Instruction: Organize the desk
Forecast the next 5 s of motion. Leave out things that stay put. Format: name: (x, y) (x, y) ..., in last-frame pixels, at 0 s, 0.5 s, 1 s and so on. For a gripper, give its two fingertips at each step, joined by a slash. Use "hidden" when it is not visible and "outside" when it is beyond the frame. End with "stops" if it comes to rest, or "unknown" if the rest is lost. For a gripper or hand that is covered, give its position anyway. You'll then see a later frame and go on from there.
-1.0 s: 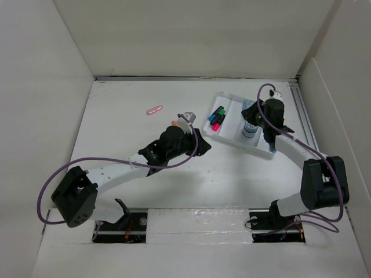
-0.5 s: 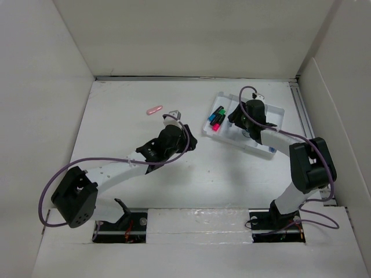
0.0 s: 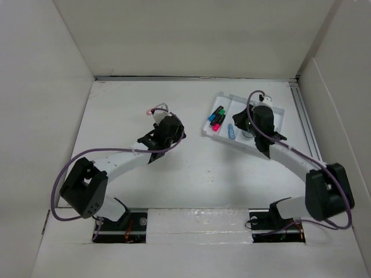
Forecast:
pink translucent capsule-shaped item: (154, 109) (154, 109) (154, 109) (154, 109) (154, 109) (154, 109) (154, 109) hidden (154, 109) (154, 109) (175, 102)
robot's left gripper: (174, 133)/(183, 130) (174, 125)/(182, 121) (175, 127)/(183, 124) (176, 126)/(179, 125) (185, 123)/(189, 122) (227, 116)/(230, 117) (230, 120)/(238, 122) (184, 91)/(192, 91) (151, 99)/(160, 101) (152, 108)/(158, 110) (159, 105)/(162, 106)
robot's right gripper: (233, 116)/(233, 116) (215, 133)/(224, 134) (212, 135)/(220, 135) (212, 135)/(220, 135) (215, 133)/(223, 134) (243, 129)/(250, 132) (240, 131)/(247, 134) (240, 133)/(241, 133) (236, 132)/(243, 134) (233, 132)/(240, 134) (233, 132)/(239, 134)

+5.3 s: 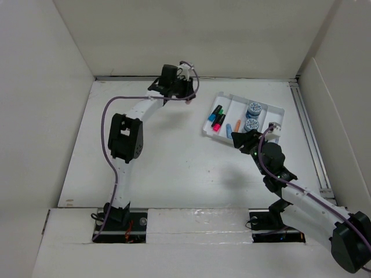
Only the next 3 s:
pink translucent capsule-shaped item: (190, 97) (232, 113) (231, 117) stops
robot's left gripper: (193, 95)/(196, 96) (233, 110)/(236, 112) (230, 117)/(233, 117) (227, 113)/(236, 116) (191, 88)/(202, 89) (165, 114)/(176, 113) (149, 132)/(160, 128)

